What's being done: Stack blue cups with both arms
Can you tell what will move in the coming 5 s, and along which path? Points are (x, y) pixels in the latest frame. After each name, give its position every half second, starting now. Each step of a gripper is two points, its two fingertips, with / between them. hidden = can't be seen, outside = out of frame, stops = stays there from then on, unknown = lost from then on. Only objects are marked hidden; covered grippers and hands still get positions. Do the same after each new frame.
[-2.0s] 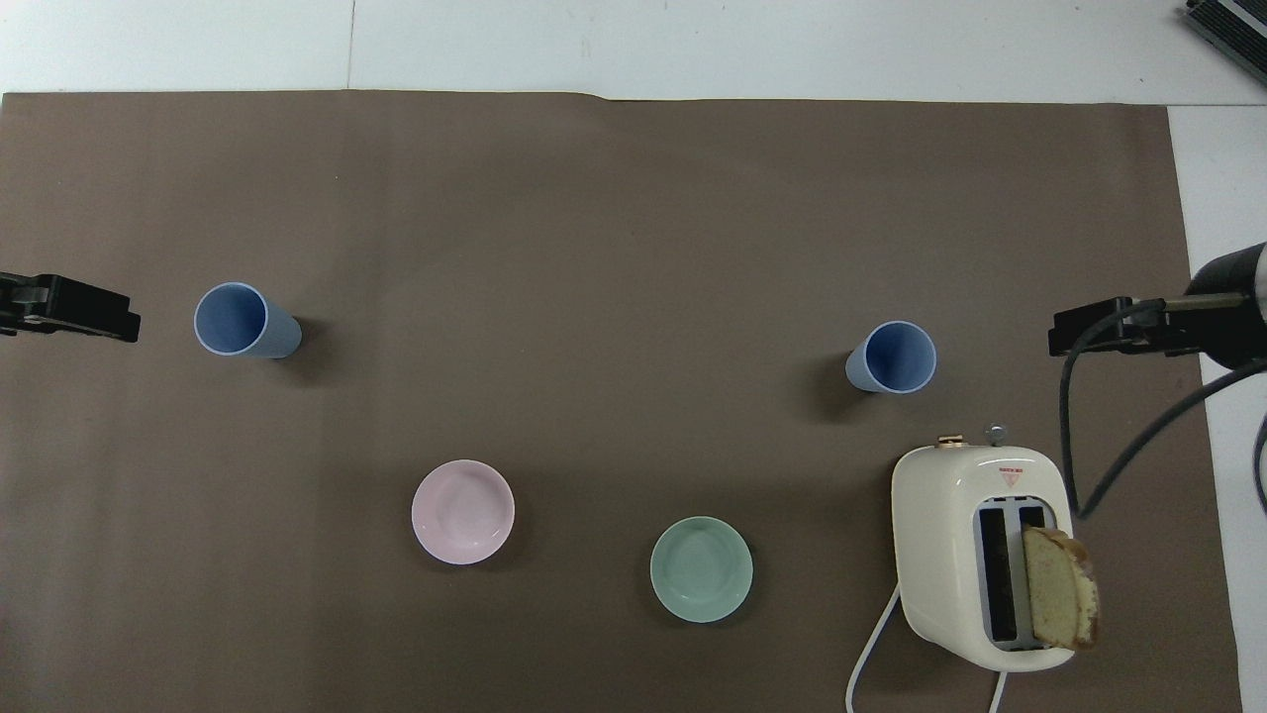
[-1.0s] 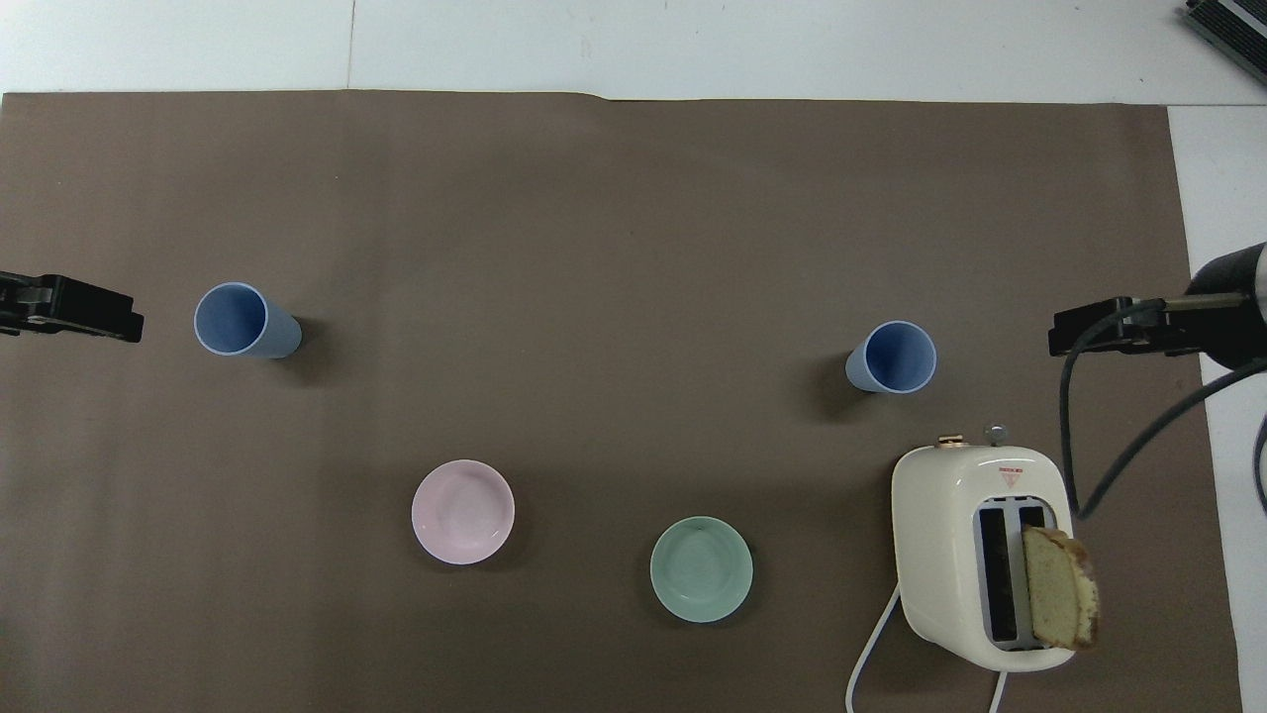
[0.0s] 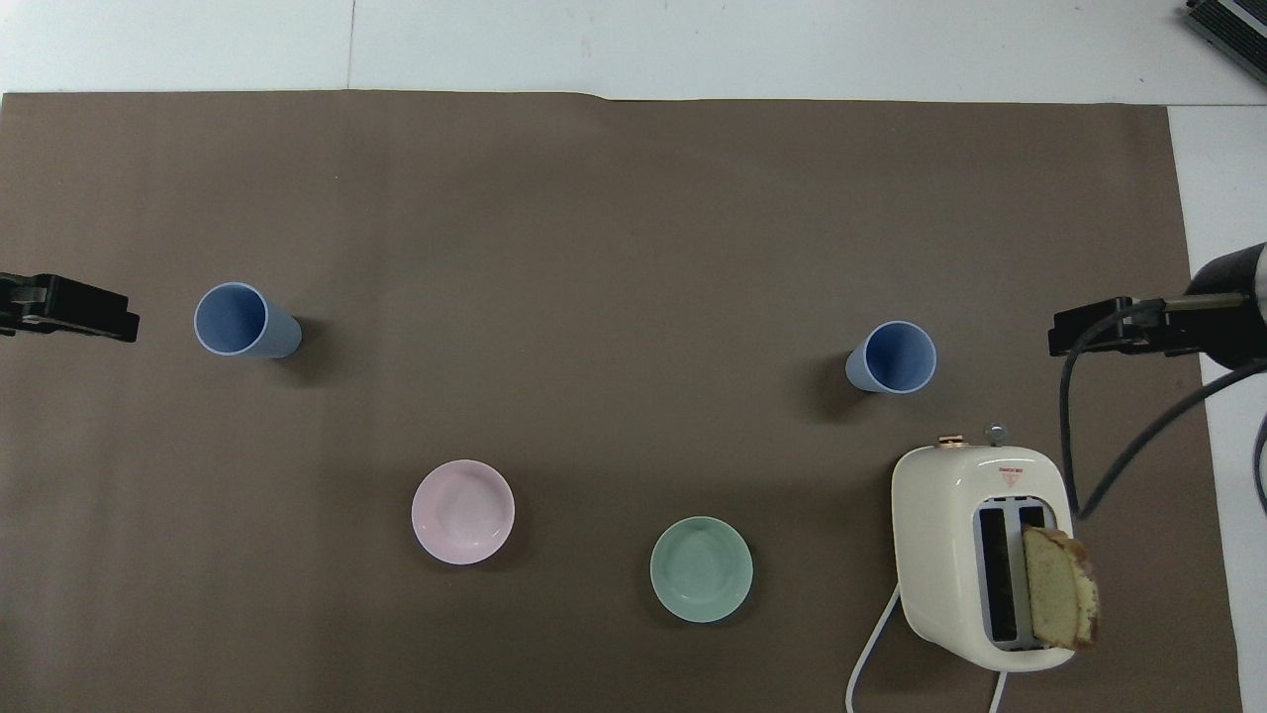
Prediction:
robot's left gripper: (122, 326)/(7, 321) (123, 326)/(8, 321) (122, 326)/(7, 322) (126, 327)/(11, 322) (114, 327)/outside (113, 325)/outside (114, 331)/(3, 326) (171, 327)/(73, 322) (223, 334)/(137, 331) (212, 315)/(131, 317) (228, 310)/(153, 311)

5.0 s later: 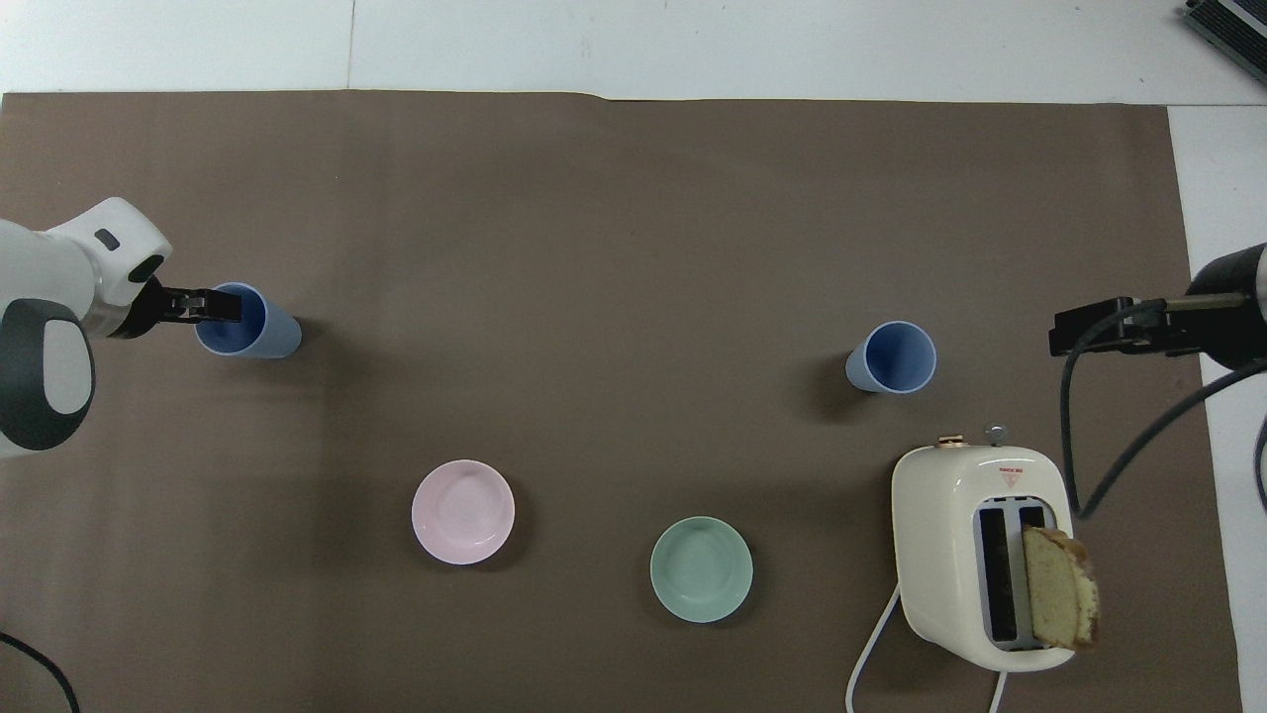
blue cup: (246, 323) (246, 323) (280, 311) (361, 308) (461, 321) (534, 337) (567, 347) stops
robot's left gripper: (228, 310)/(152, 311) (212, 312)/(197, 312) (223, 303)/(219, 303) (328, 298)/(323, 298) (435, 316)/(431, 316) (513, 337)/(509, 337) (545, 340)/(524, 343) (523, 319)/(446, 331) (336, 311)/(246, 316) (229, 318)/(131, 315) (161, 316)/(55, 312)
robot's right gripper: (1165, 343)/(1057, 343) (1164, 344)/(1056, 344) (1163, 344)/(1056, 344) (1163, 344)/(1056, 344) (1163, 344)/(1056, 344) (1156, 349)/(1051, 349) (1135, 340)/(1034, 339) (1069, 337)/(980, 338) (996, 334)/(919, 334) (962, 353)/(890, 355) (940, 356)/(902, 357)

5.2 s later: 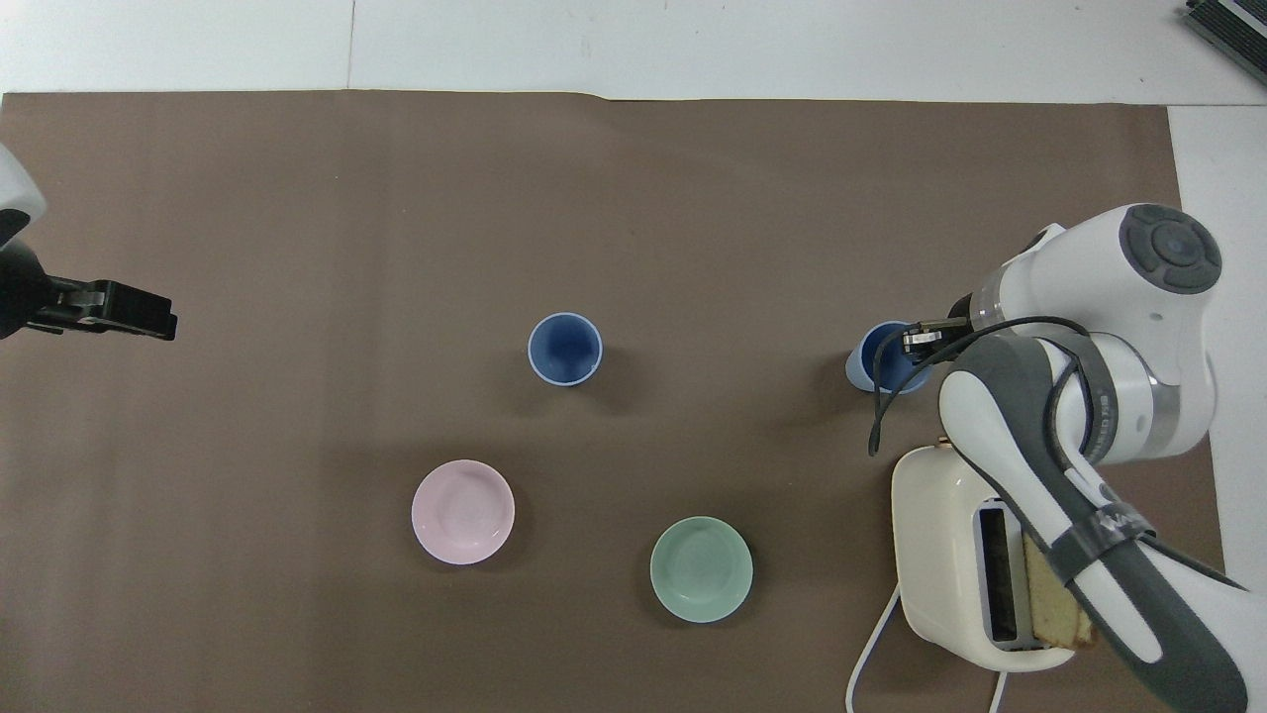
blue cup: (889, 358) (876, 346) (801, 320) (697, 307) (593, 320) (557, 332) (555, 333) (557, 336) (560, 341) stops
robot's right gripper: (926, 357)/(913, 357) (909, 346)/(906, 346) (846, 318)/(842, 318) (738, 310)/(734, 309) (644, 317)/(640, 316) (594, 352)/(590, 351) (595, 340)/(591, 339) (598, 345)/(595, 344) (596, 348)/(593, 347) (620, 351)/(577, 341) (744, 316)/(659, 303)

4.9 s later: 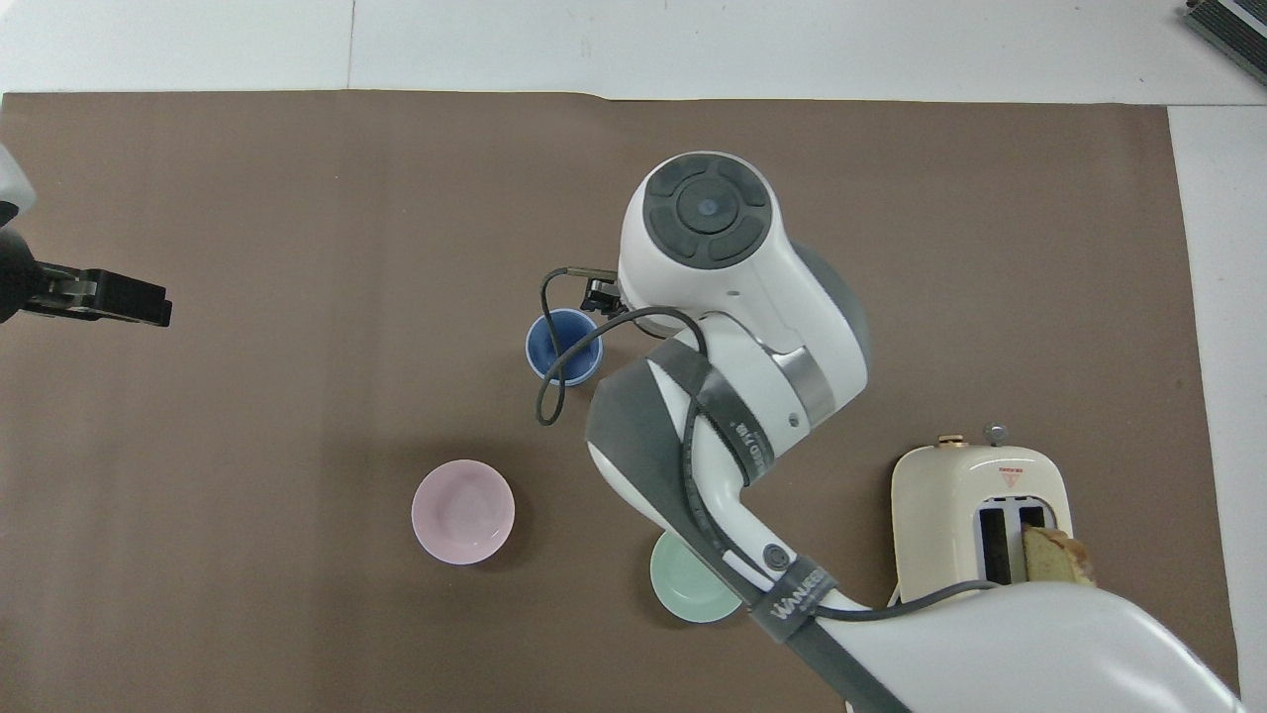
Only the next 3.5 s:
robot's right gripper: (697, 330)/(616, 314) (846, 298)/(753, 296) (1003, 294)/(893, 300) (1094, 316)/(982, 316) (1121, 330)/(1011, 330) (1159, 329)/(1049, 326) (1160, 330)/(1050, 327) (1149, 336)/(1041, 332)

